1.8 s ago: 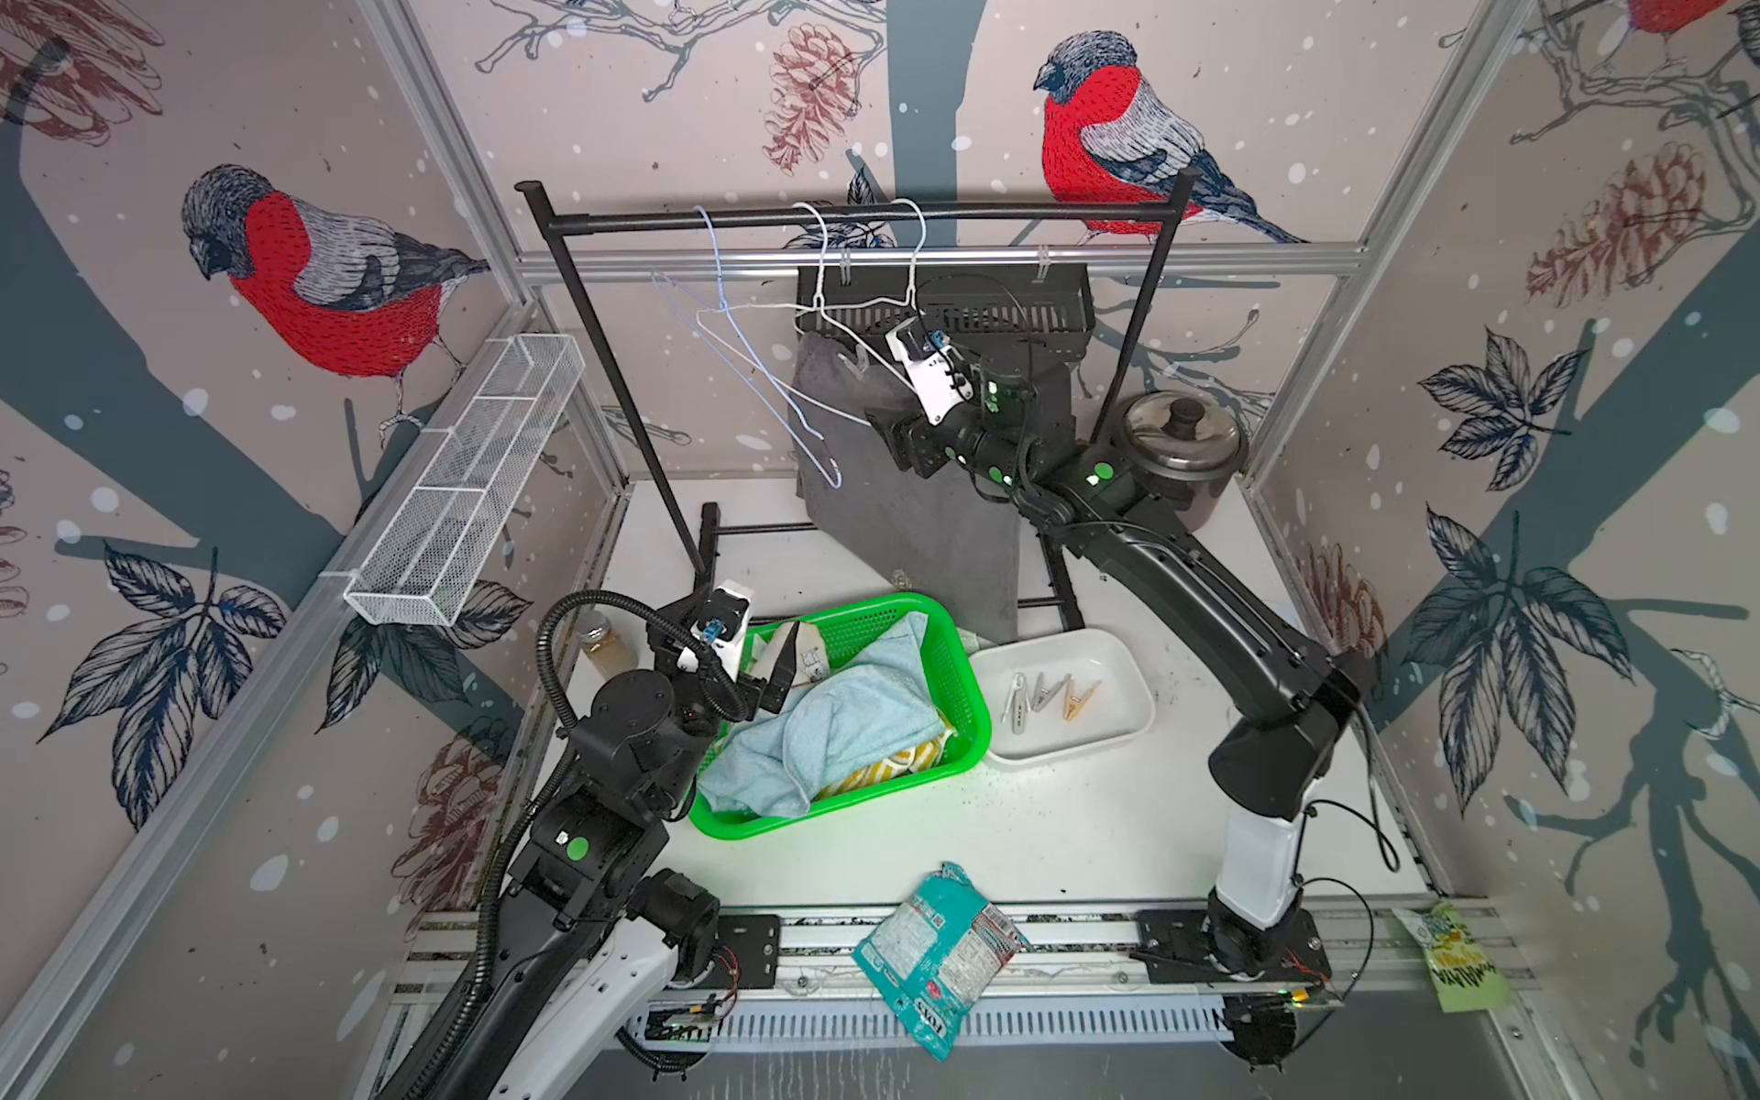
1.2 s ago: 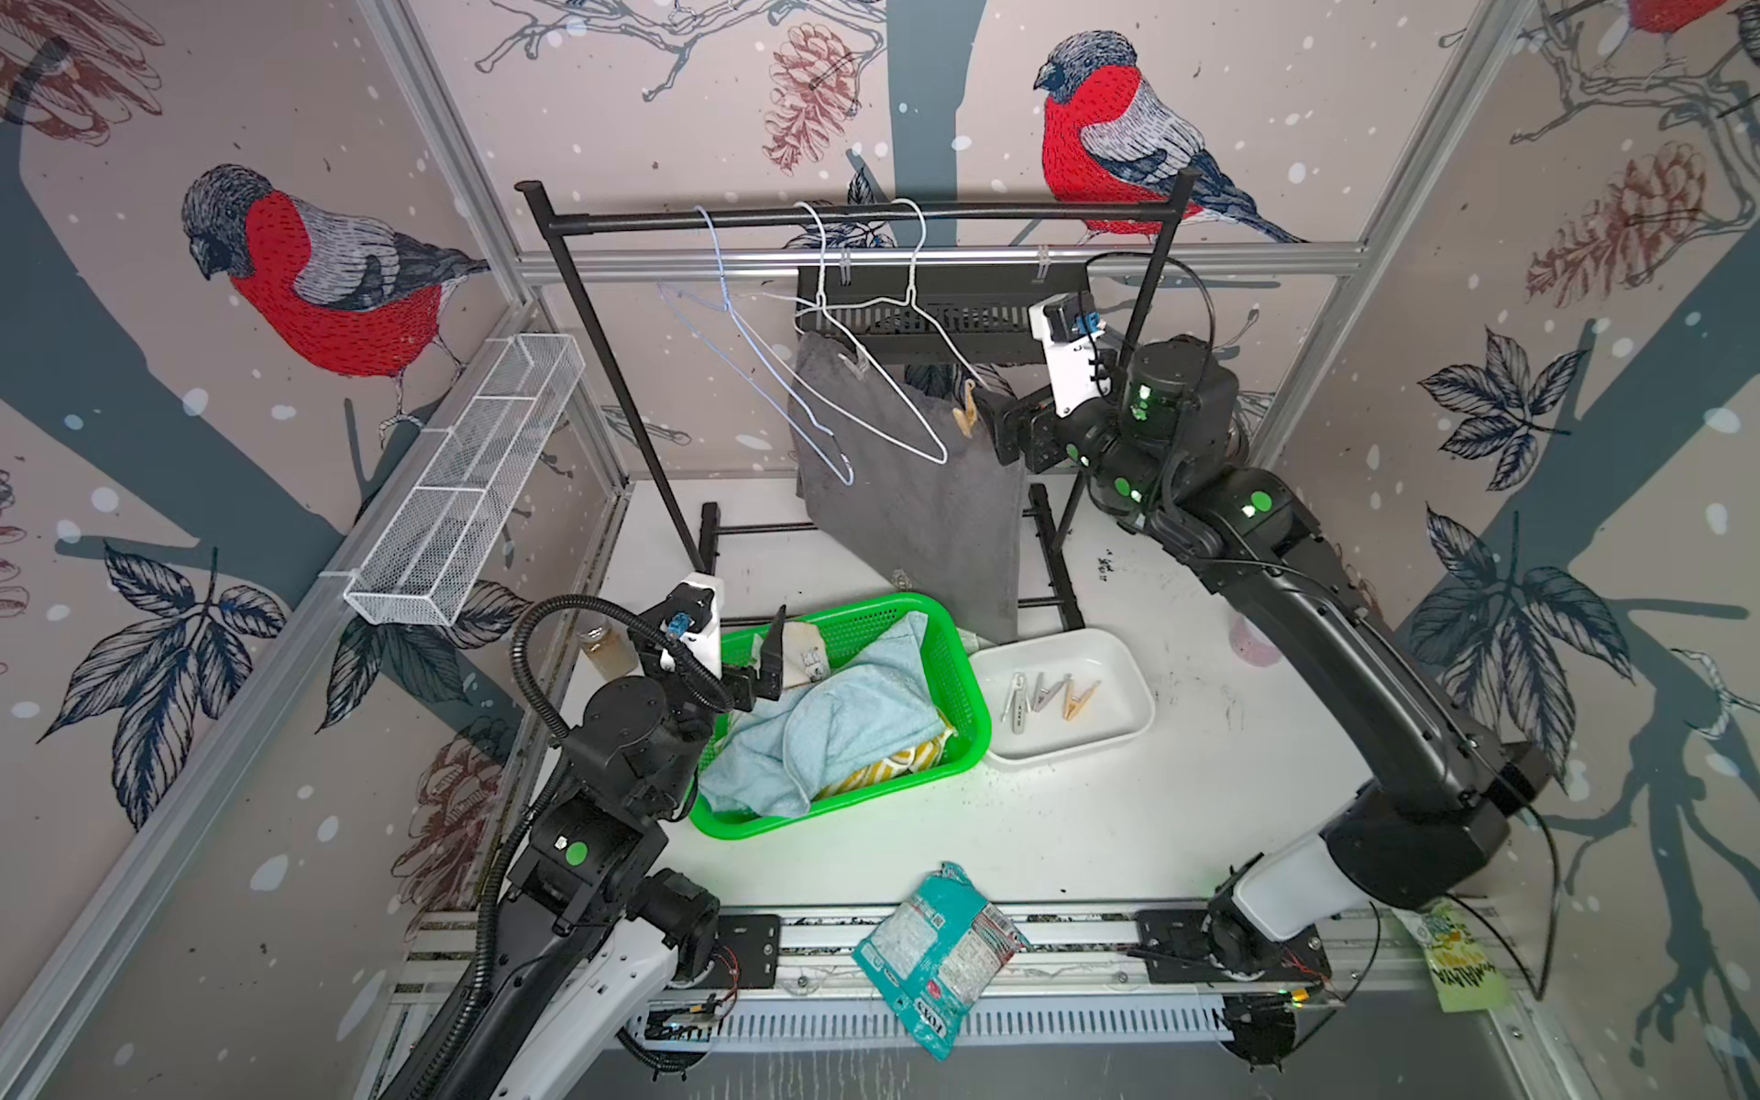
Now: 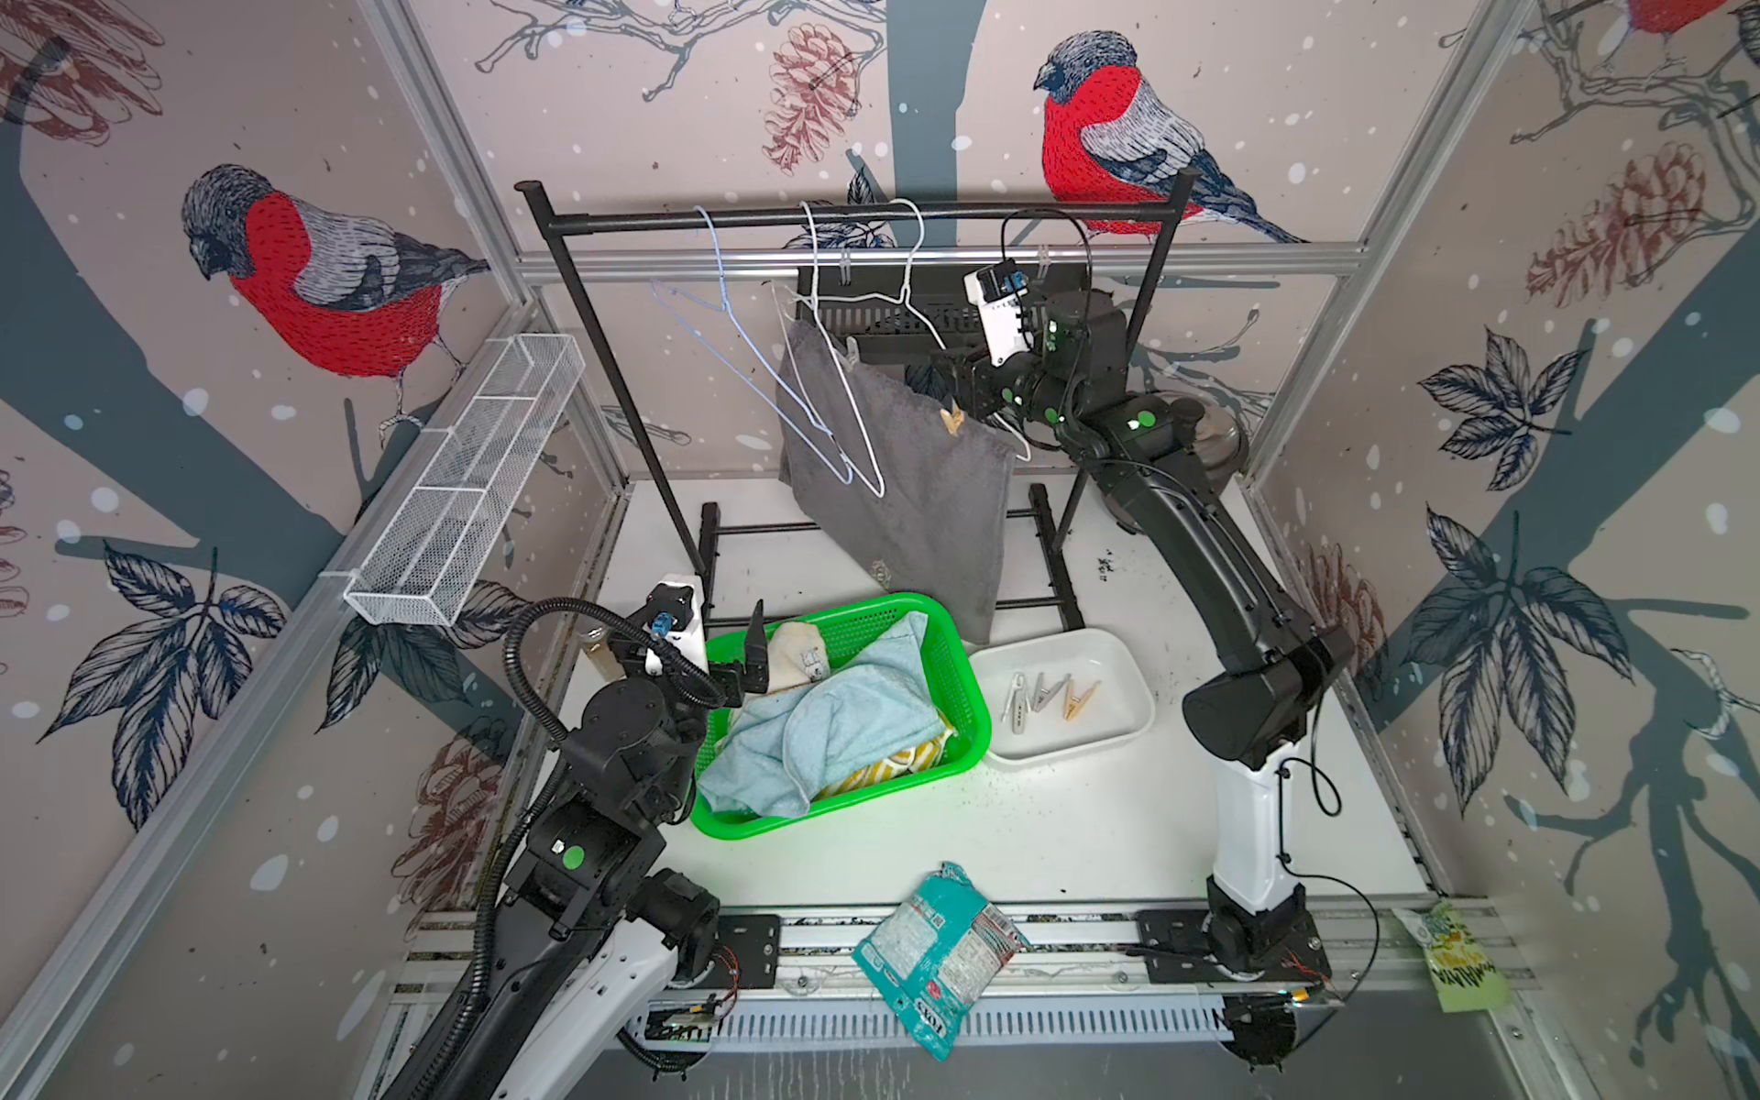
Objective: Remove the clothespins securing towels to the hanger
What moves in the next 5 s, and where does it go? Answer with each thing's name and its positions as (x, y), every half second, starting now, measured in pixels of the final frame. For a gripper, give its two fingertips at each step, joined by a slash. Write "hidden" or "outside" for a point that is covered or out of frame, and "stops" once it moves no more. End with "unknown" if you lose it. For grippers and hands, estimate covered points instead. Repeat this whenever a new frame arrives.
white wire hanger: (910, 335) (916, 330) (952, 333) (1016, 343) (1079, 354) (1142, 433) (1182, 503) (1080, 477) (982, 434) (873, 450) (839, 475)
gray towel: (899, 481) (903, 477) (934, 482) (987, 494) (1041, 505) (1099, 574) (1137, 638) (1039, 629) (913, 601) (852, 640) (848, 654)
orange clothespin: (951, 418) (959, 414) (993, 422) (1052, 440) (1110, 458) (1191, 539) (1251, 607) (1168, 562) (1077, 518) (985, 518) (949, 530)
white clothespin: (853, 352) (860, 345) (894, 343) (951, 347) (1008, 352) (1045, 430) (1062, 504) (967, 505) (870, 491) (786, 510) (765, 531)
robot's left gripper: (667, 594)/(759, 603) (669, 593)/(759, 603) (669, 593)/(760, 603) (667, 593)/(758, 603) (661, 592)/(752, 601) (702, 558)/(783, 579) (728, 526)/(807, 555) (642, 500)/(738, 525) (550, 507)/(664, 526) (516, 523)/(634, 537) (528, 513)/(646, 535)
robot's right gripper: (931, 357)/(963, 341) (938, 350)/(940, 348) (959, 329)/(962, 327) (1010, 341)/(1013, 340) (1099, 373)/(1103, 371) (1217, 435)/(1221, 433) (1222, 538)/(1225, 534) (1138, 492)/(1140, 487) (1048, 456)/(1049, 451) (930, 471)/(931, 466) (888, 456)/(889, 452)

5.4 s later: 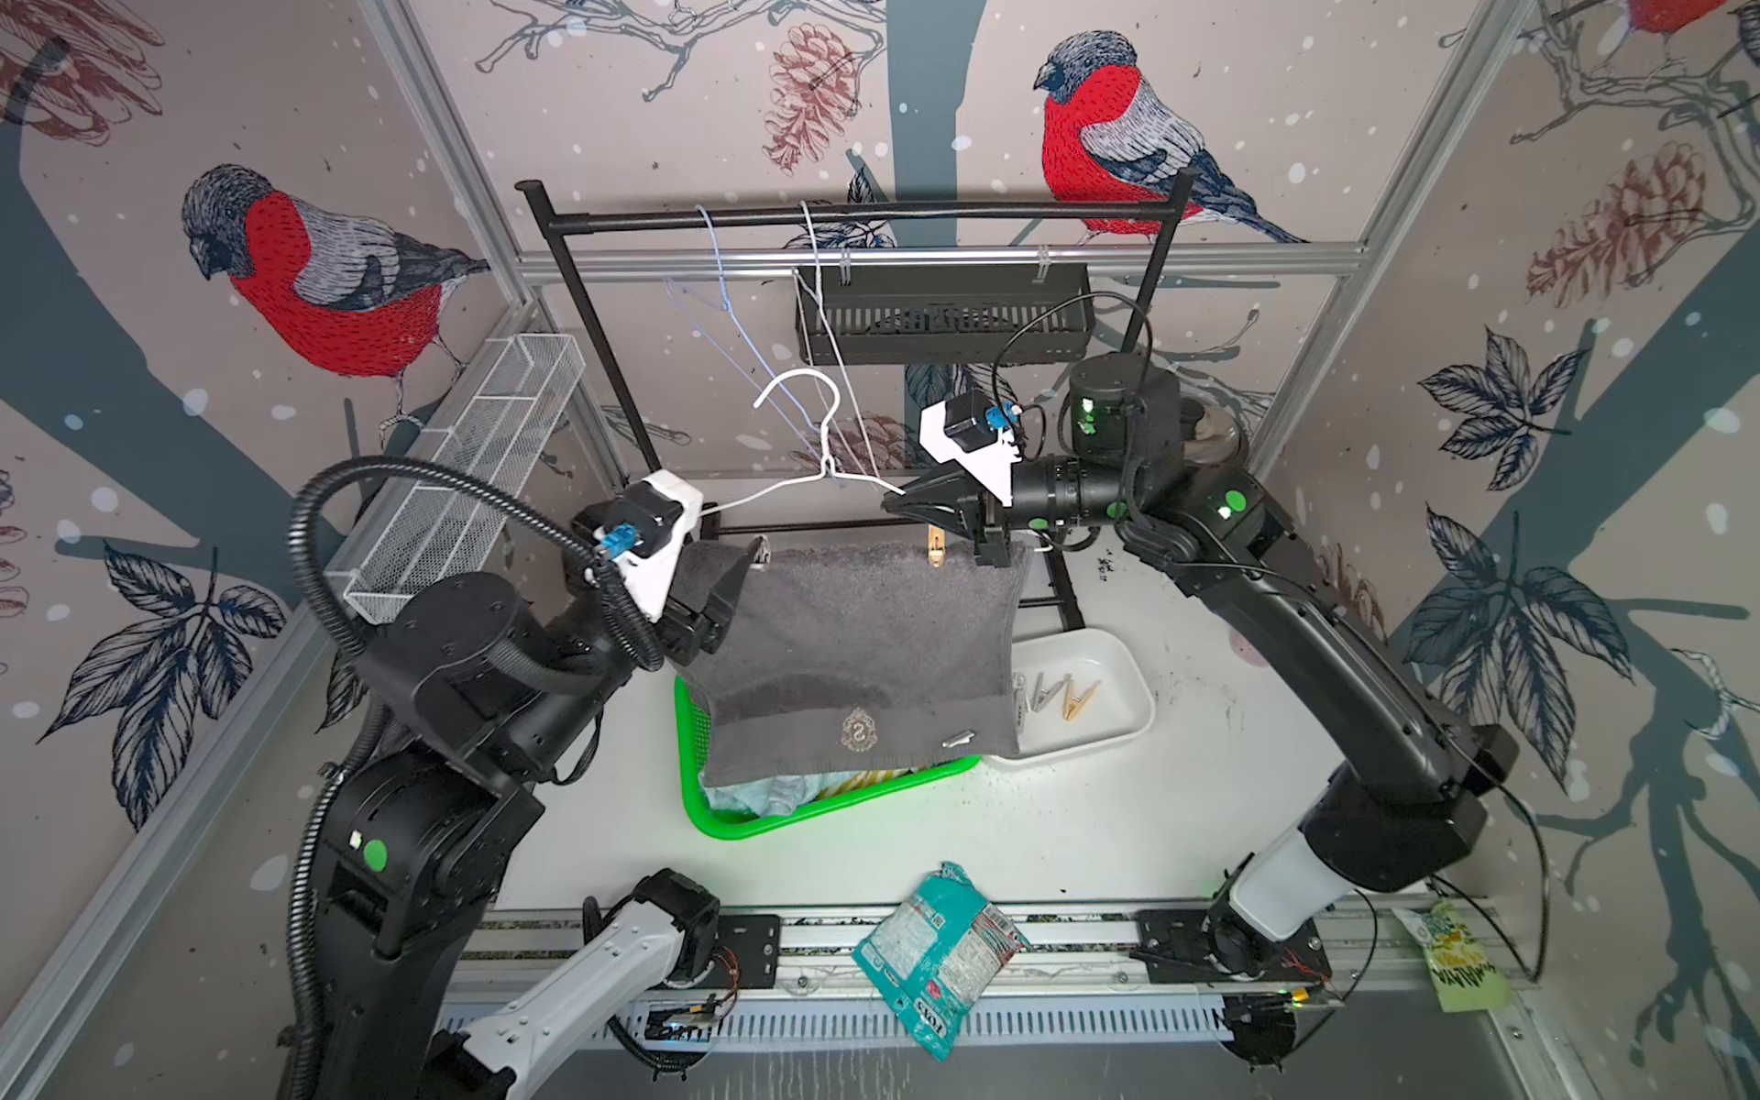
white wire hanger: (828, 498) (828, 521) (825, 542) (819, 557) (816, 580) (804, 585) (787, 571) (779, 564) (781, 564) (806, 578) (820, 601)
gray towel: (855, 663) (854, 669) (853, 675) (855, 677) (855, 678) (855, 675) (838, 667) (821, 665) (814, 668) (827, 676) (839, 689)
orange clothespin: (935, 544) (938, 557) (934, 569) (927, 574) (912, 570) (900, 565) (879, 549) (867, 547) (864, 558) (890, 576) (908, 605)
white clothespin: (762, 553) hidden hidden (767, 638) hidden (747, 662) (737, 657) hidden hidden hidden (790, 689)
robot's left gripper: (678, 487)/(758, 539) (754, 494)/(809, 550) (789, 514)/(800, 526) (786, 540)/(789, 544) (769, 559)/(772, 562) (757, 565)/(761, 569) (733, 557)/(737, 560) (723, 557)/(727, 560) (732, 562)/(735, 564) (770, 581)/(773, 584) (796, 603)/(799, 606)
robot's right gripper: (887, 504)/(887, 500) (889, 526)/(889, 522) (883, 537)/(883, 533) (887, 540)/(889, 497) (1023, 591)/(1064, 522) (983, 639)/(1018, 592) (897, 646)/(900, 640) (827, 659)/(829, 654) (845, 683)/(849, 673) (905, 694)/(929, 659) (957, 665)/(984, 610)

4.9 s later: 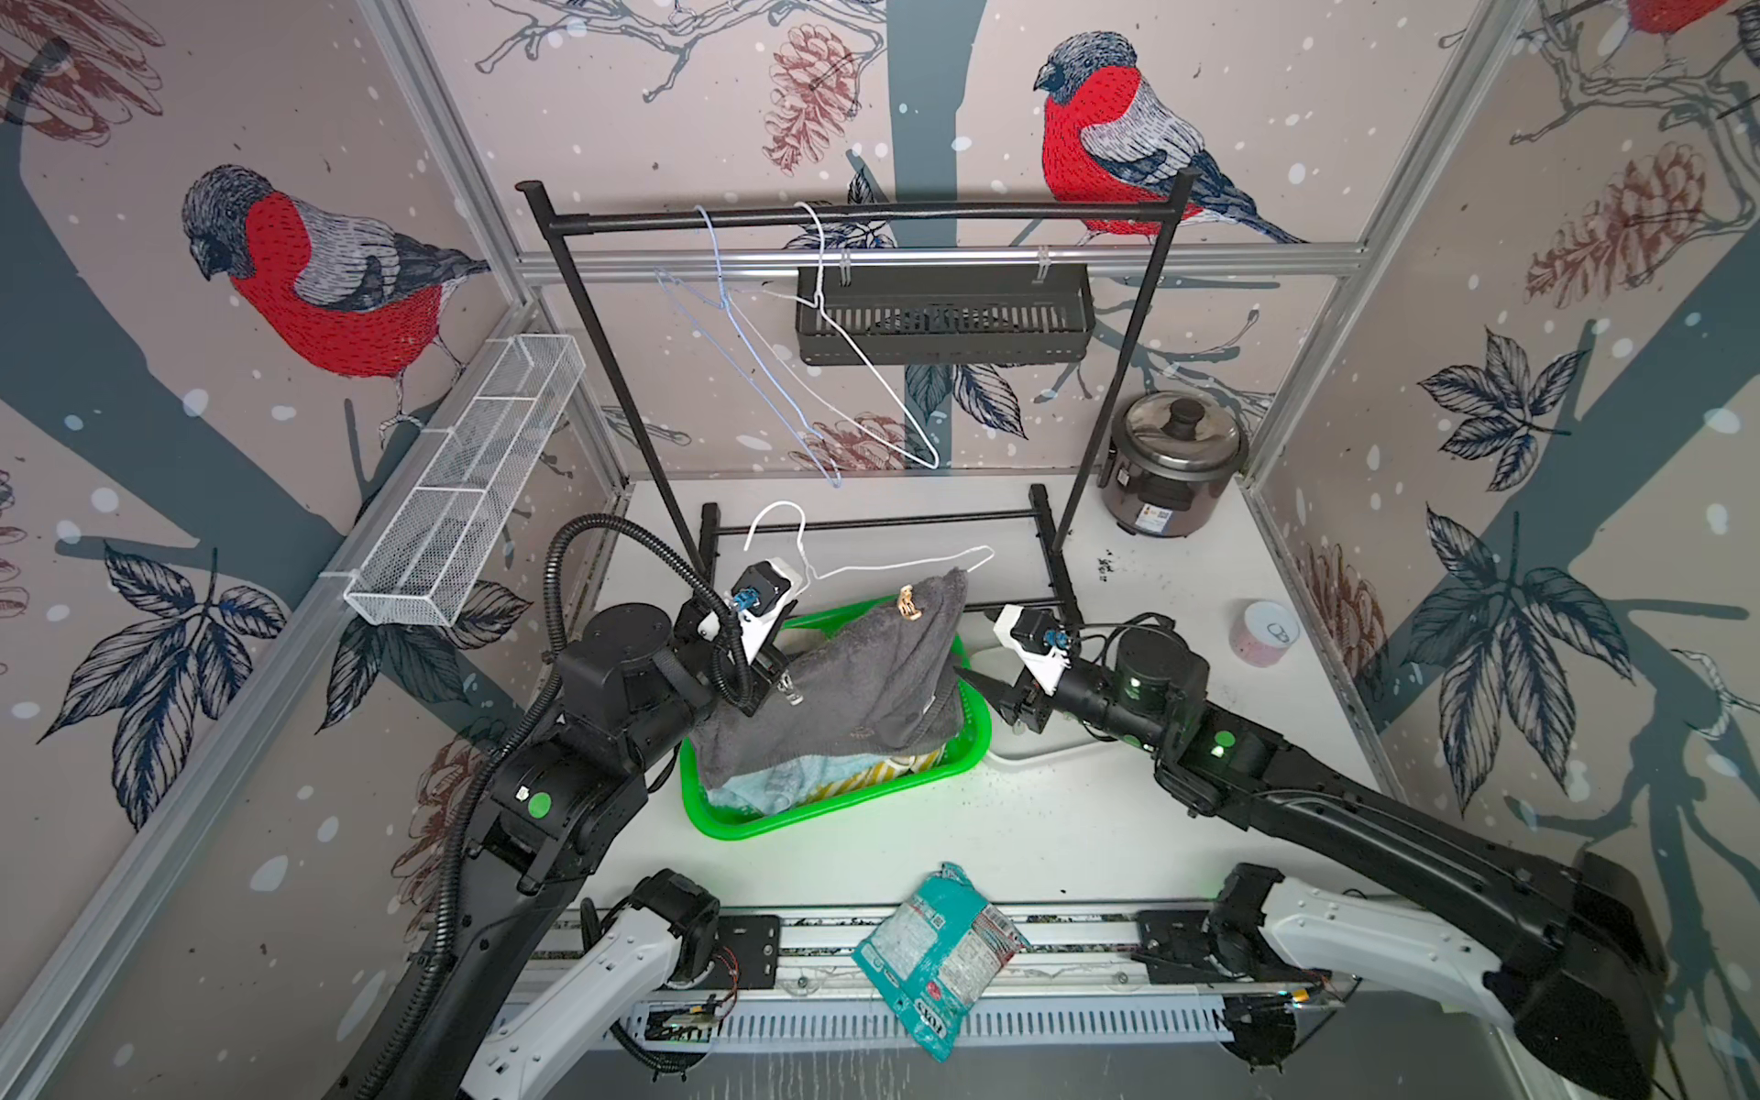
orange clothespin: (907, 602) (915, 620) (919, 627) (916, 627) (918, 627) (921, 627) (921, 632) (921, 632) (916, 629) (923, 625) (987, 639)
robot's right gripper: (956, 667)/(985, 616) (948, 674)/(952, 606) (939, 671)/(933, 605) (932, 665)/(926, 597) (920, 671)/(913, 603) (919, 667)/(911, 603) (925, 664)/(918, 618) (922, 653)/(918, 626) (920, 641)/(919, 627) (928, 633)/(927, 619) (998, 638)/(1002, 624)

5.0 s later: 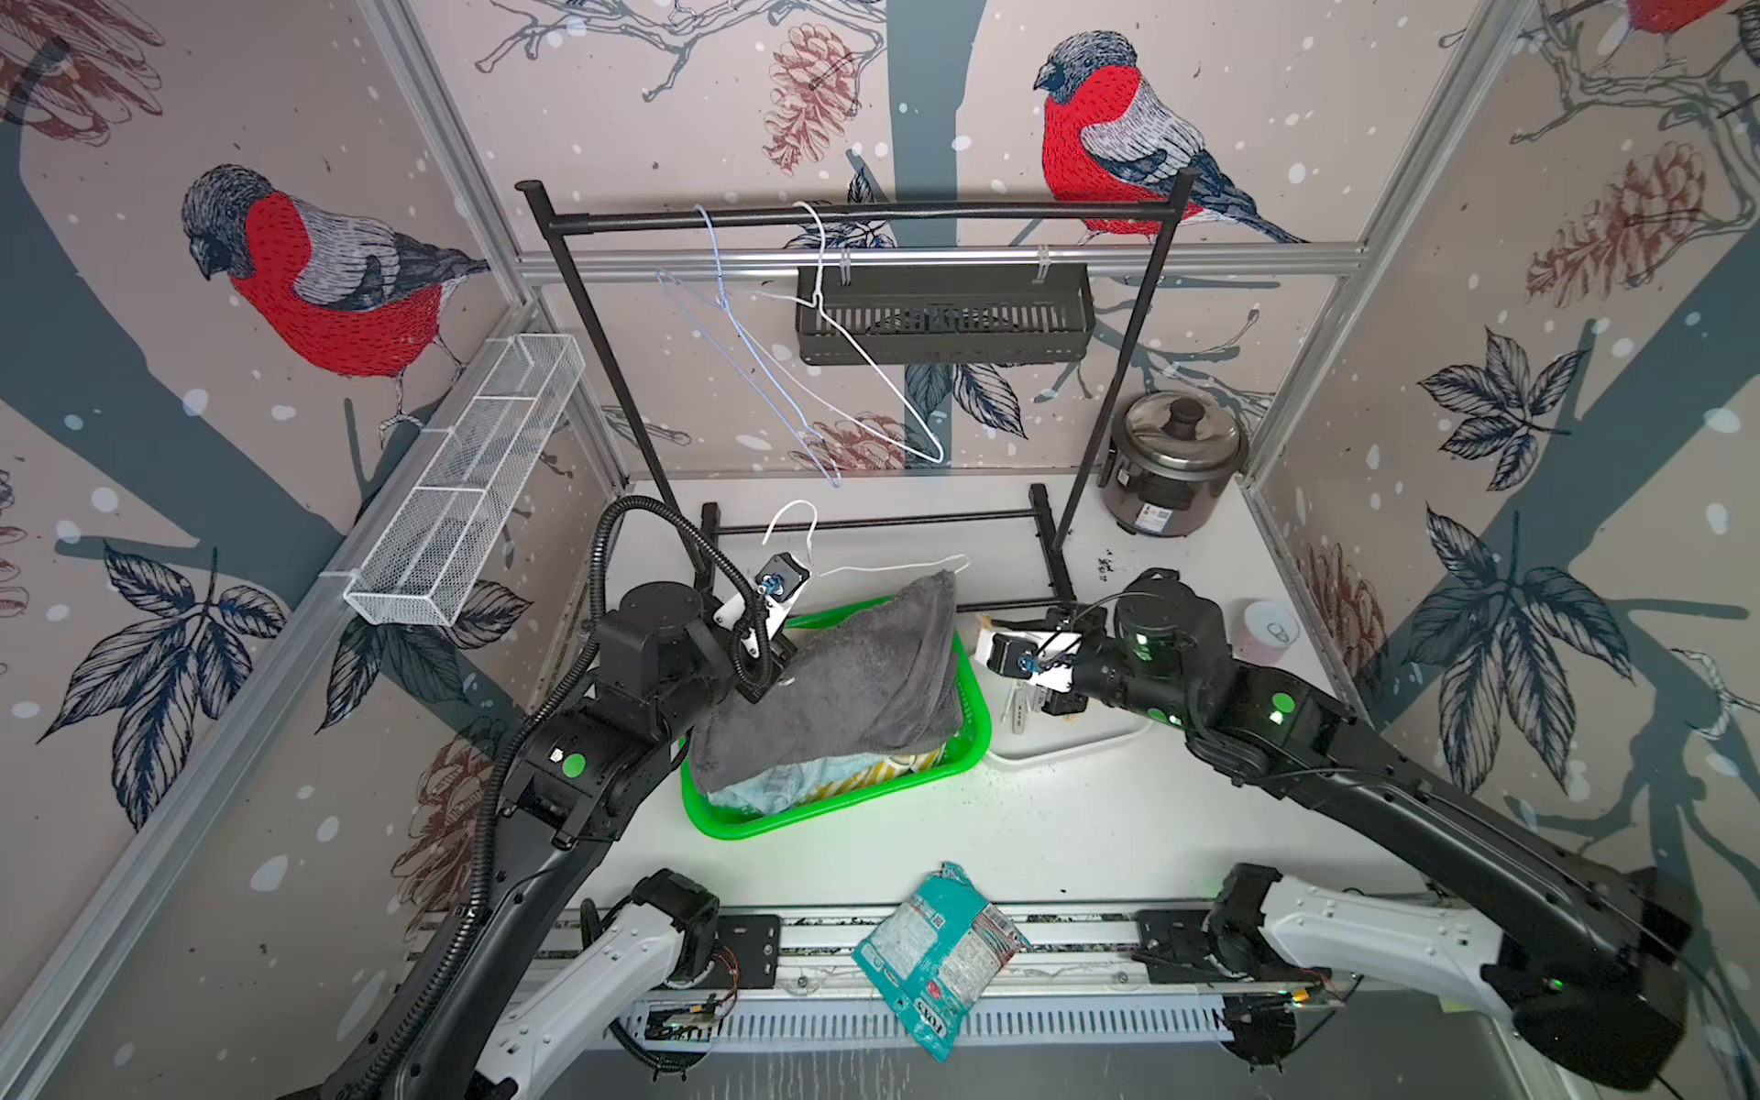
orange clothespin: (985, 638) (1015, 660) (1020, 687) (1042, 729) stops
robot's right gripper: (993, 638)/(996, 624) (1045, 672)/(1050, 660) (1043, 700)/(1050, 678) (1035, 699)/(1055, 649) (1018, 667)/(1044, 604) (918, 700)/(923, 617) (849, 717)/(838, 636) (817, 718)/(801, 654) (802, 714)/(788, 668) (797, 703)/(791, 682) (797, 698)/(793, 682)

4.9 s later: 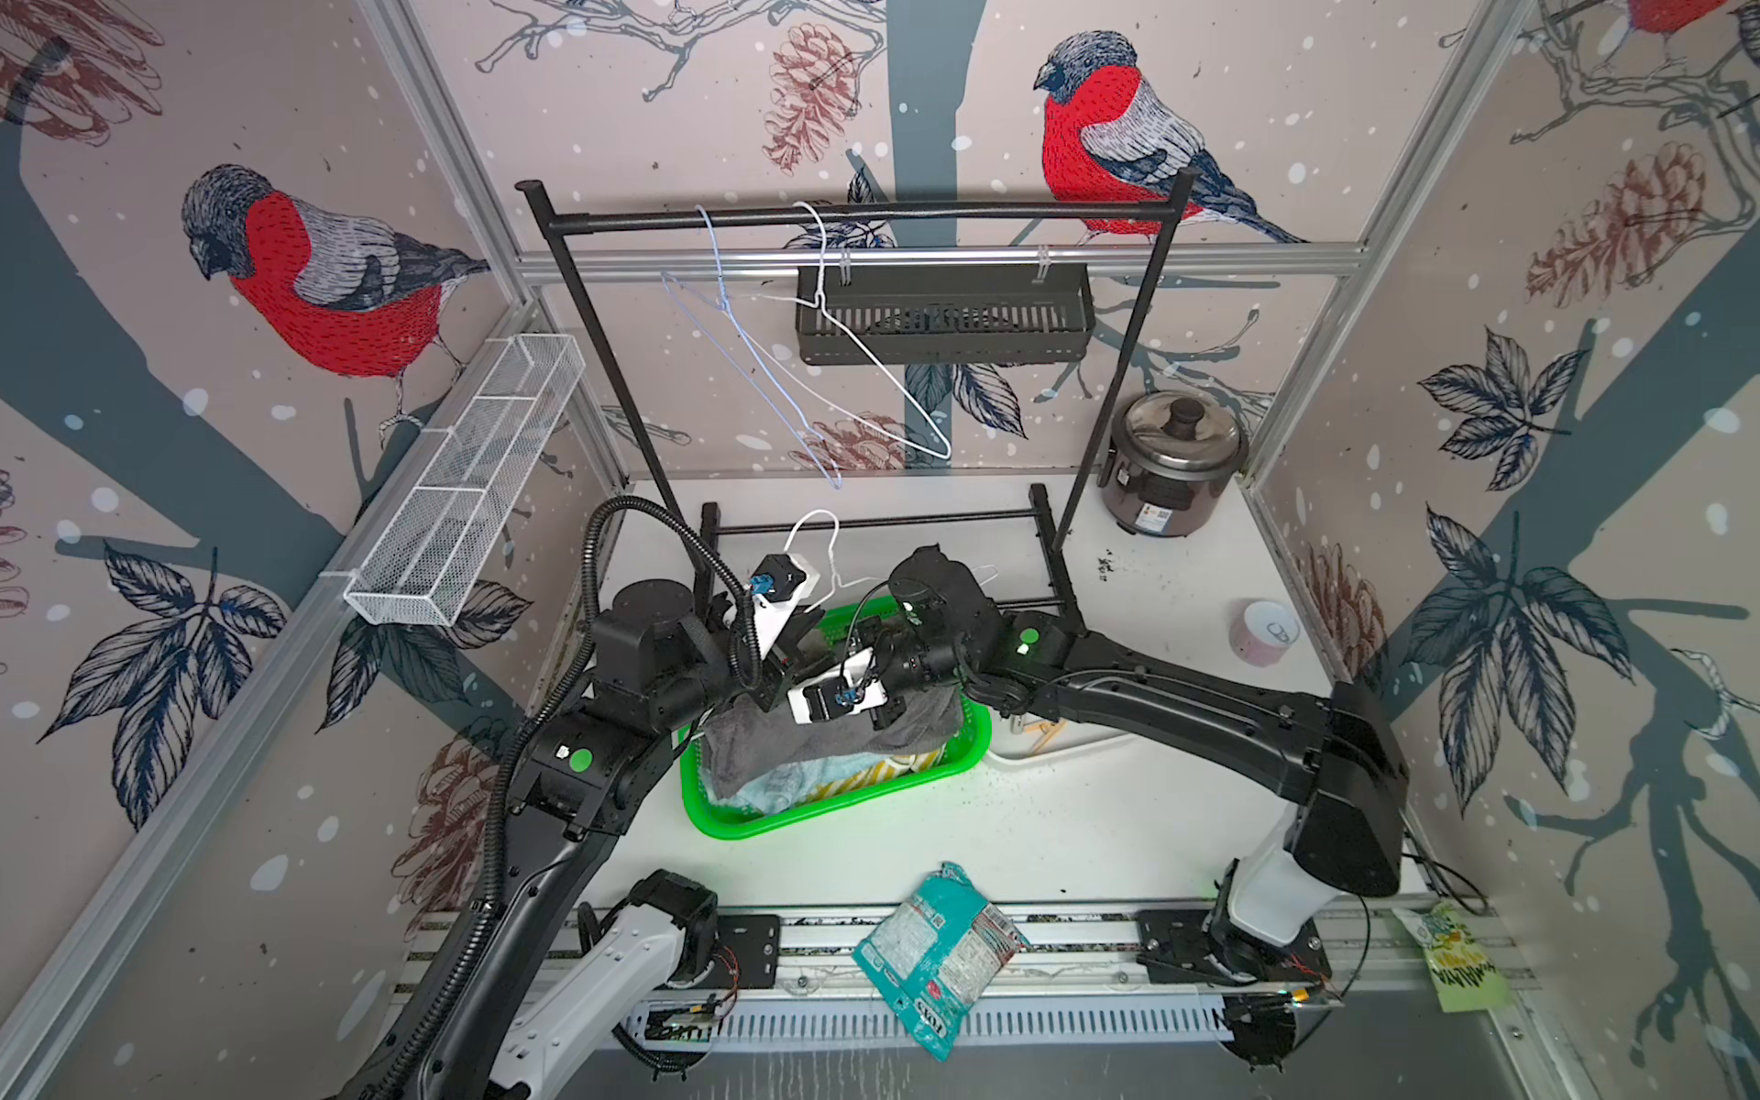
white wire hanger: (833, 611) (833, 610) (828, 606) (824, 601) (821, 599) (819, 601) (819, 605) (816, 608) (810, 606) (797, 590) (780, 567)
white clothespin: (803, 696) (830, 694) (912, 678) (993, 662) (1027, 660) (1021, 667) (1020, 668) (1020, 668) (1020, 668) (1020, 668) hidden
robot's left gripper: (819, 610)/(821, 612) (817, 609)/(819, 612) (803, 602)/(805, 604) (798, 599)/(800, 601) (797, 599)/(800, 601) (798, 602)/(800, 604) (797, 607)/(800, 609) (794, 612)/(796, 614) (791, 613)/(794, 616) (785, 609)/(788, 611) (733, 569)/(736, 571)
robot's right gripper: (796, 699)/(792, 684) (819, 697)/(816, 681) (931, 651)/(932, 636) (1035, 643)/(1040, 631) (1033, 670)/(1040, 655) (1033, 659)/(1051, 628) (1036, 592)/(1064, 563) (1012, 573)/(1033, 564) (942, 609)/(961, 603) (927, 606)/(928, 605) (950, 652)/(951, 651)

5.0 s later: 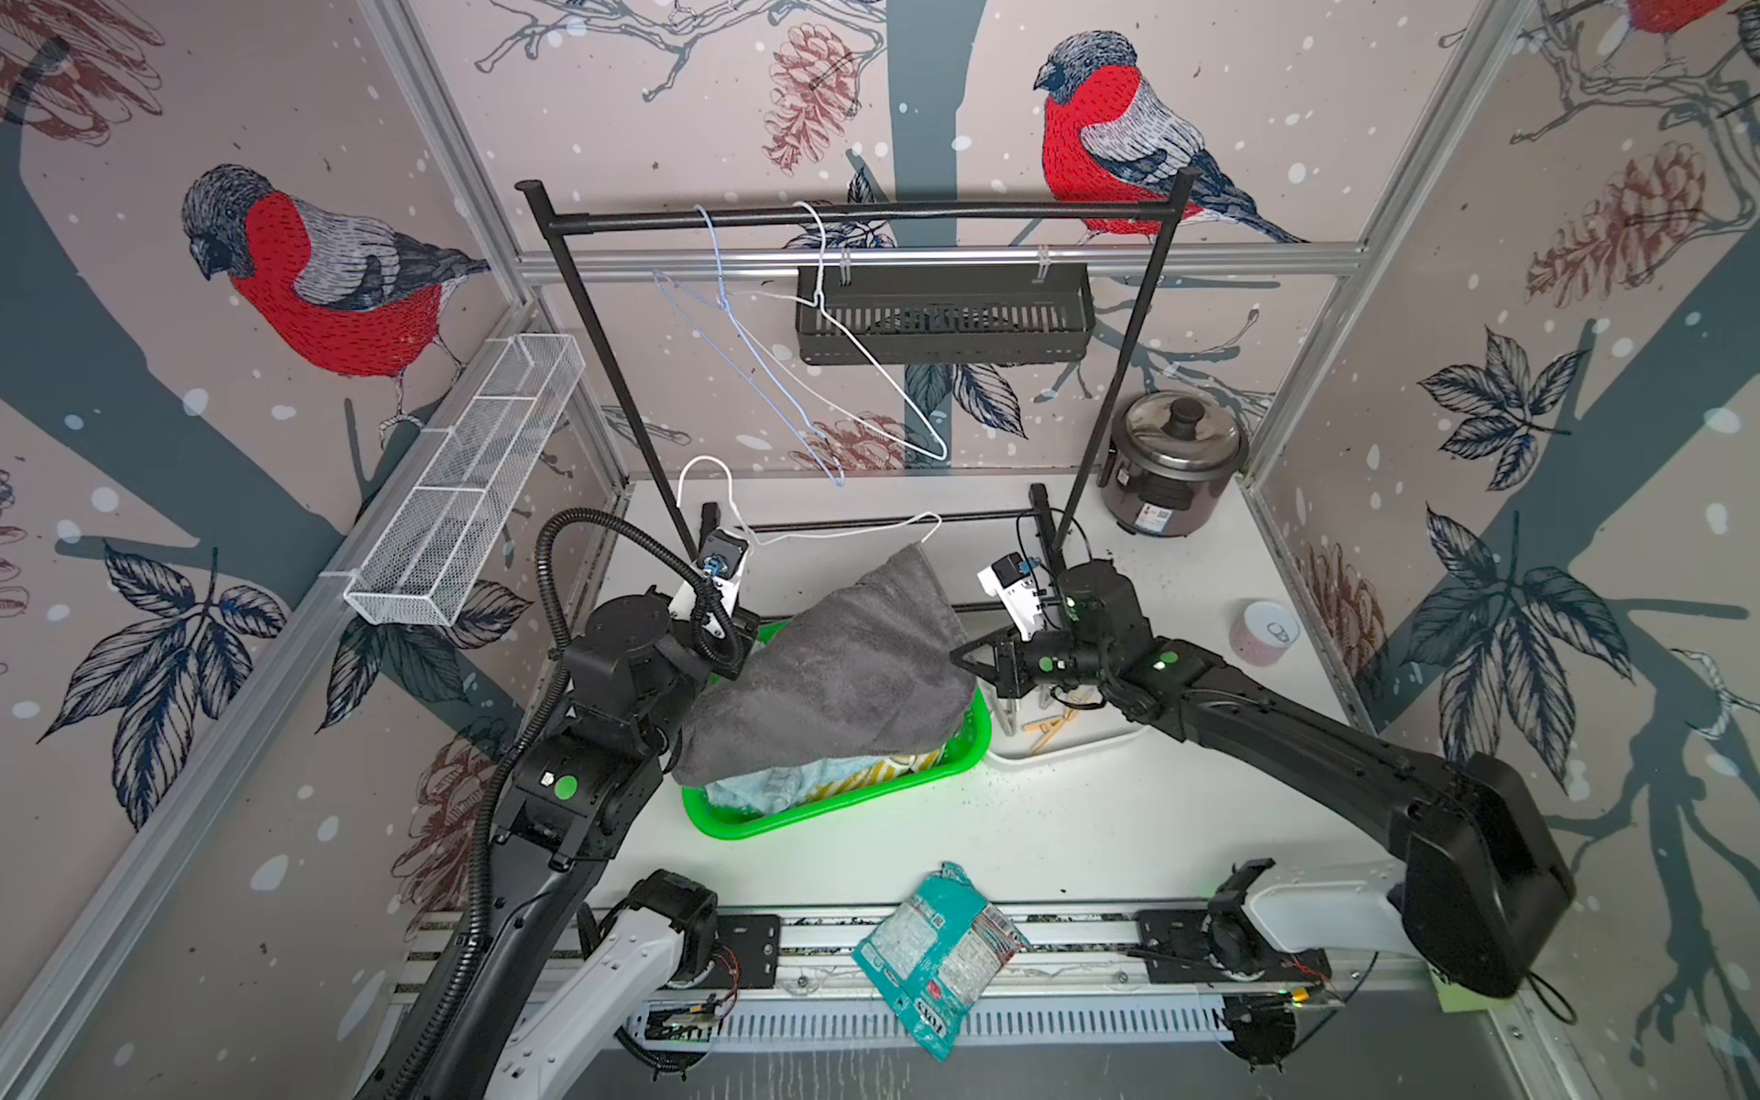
robot's right gripper: (953, 657)/(955, 656) (991, 671)/(993, 670) (991, 620)/(1021, 601) (932, 578)/(960, 549) (898, 570)/(912, 554) (922, 613)/(923, 612) (989, 671)/(991, 670) (976, 669)/(978, 668) (924, 681)/(924, 678) (892, 690)/(905, 673) (899, 673)/(936, 613)

